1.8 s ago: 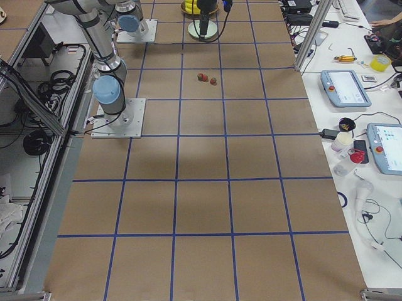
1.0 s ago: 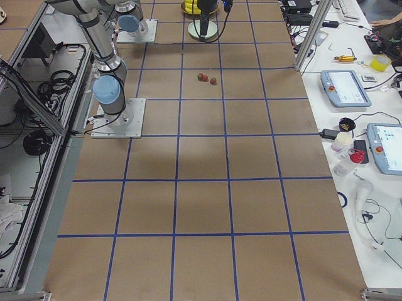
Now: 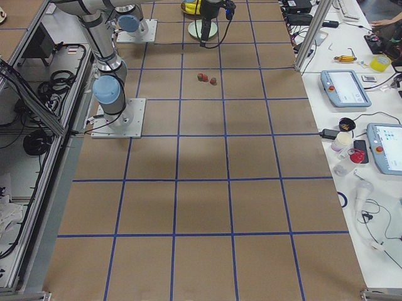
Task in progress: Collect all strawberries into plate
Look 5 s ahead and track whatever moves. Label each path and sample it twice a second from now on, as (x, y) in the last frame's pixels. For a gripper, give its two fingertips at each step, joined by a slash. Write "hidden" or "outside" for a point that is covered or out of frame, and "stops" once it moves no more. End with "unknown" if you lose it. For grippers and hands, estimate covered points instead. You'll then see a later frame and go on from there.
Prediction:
red strawberry: (214, 81) (214, 81) (214, 81) (214, 81) (214, 81) (214, 81) (214, 81) (215, 79) (216, 77) (217, 73) (217, 65)
robot gripper: (203, 46)/(203, 43) (204, 51)/(205, 48) (205, 59)/(206, 56) (206, 67)/(207, 64) (207, 76)/(208, 73) (208, 81)/(210, 78) (209, 84)/(213, 80) (211, 82)/(215, 79) (214, 79)/(217, 77) (216, 75)/(218, 73) (216, 67)/(218, 65)

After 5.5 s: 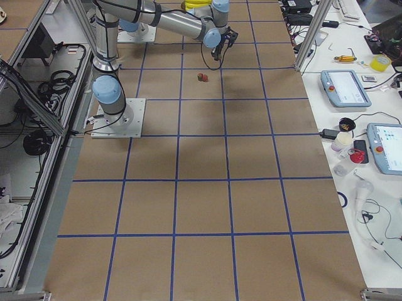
red strawberry: (217, 58) (214, 58) (211, 59) (208, 60) (207, 60) (207, 60) hidden hidden hidden hidden (207, 60)
red strawberry: (205, 78) (205, 78) (205, 78) (205, 78) (205, 78) (205, 78) (205, 78) (205, 78) (206, 71) (209, 62) (210, 54)
robot gripper: (215, 60)/(218, 57) (212, 59)/(215, 57) (209, 59)/(212, 57) (205, 59)/(209, 57) (207, 62)/(208, 59) (209, 66)/(206, 63) (206, 73)/(204, 69) (204, 79)/(201, 76) (205, 74)/(203, 71) (208, 64)/(206, 61) (211, 56)/(208, 53)

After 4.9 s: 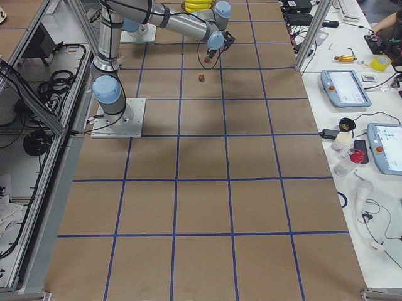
robot gripper: (211, 56)/(209, 53) (209, 54)/(207, 51) (208, 53)/(206, 50) (207, 53)/(205, 50) (204, 61)/(202, 58) (201, 69)/(199, 66) (199, 76)/(198, 72) (200, 79)/(200, 75) stops

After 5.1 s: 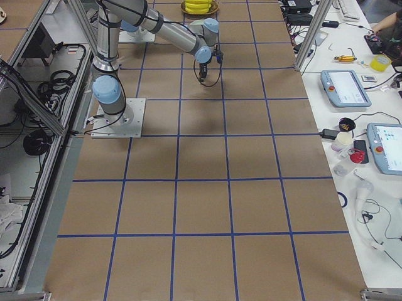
red strawberry: (202, 78) (206, 68) (210, 59) (213, 51) (212, 51) (212, 50) (212, 50) hidden hidden hidden hidden
robot gripper: (202, 81)/(202, 77) (205, 71)/(206, 68) (209, 62)/(210, 58) (212, 54)/(213, 51) (210, 54)/(211, 50) (210, 55)/(211, 51) (216, 62)/(216, 58) stops

